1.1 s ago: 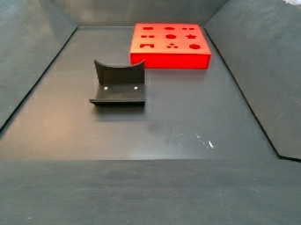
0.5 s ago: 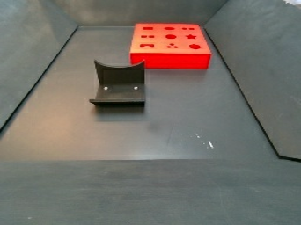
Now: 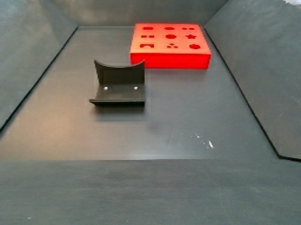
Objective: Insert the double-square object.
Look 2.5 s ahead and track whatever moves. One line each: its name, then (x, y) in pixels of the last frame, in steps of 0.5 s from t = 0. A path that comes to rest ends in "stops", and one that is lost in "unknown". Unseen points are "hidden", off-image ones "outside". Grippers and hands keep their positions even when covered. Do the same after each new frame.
blue double-square peg: hidden hidden (136, 4) (139, 9) (143, 12) (146, 13)

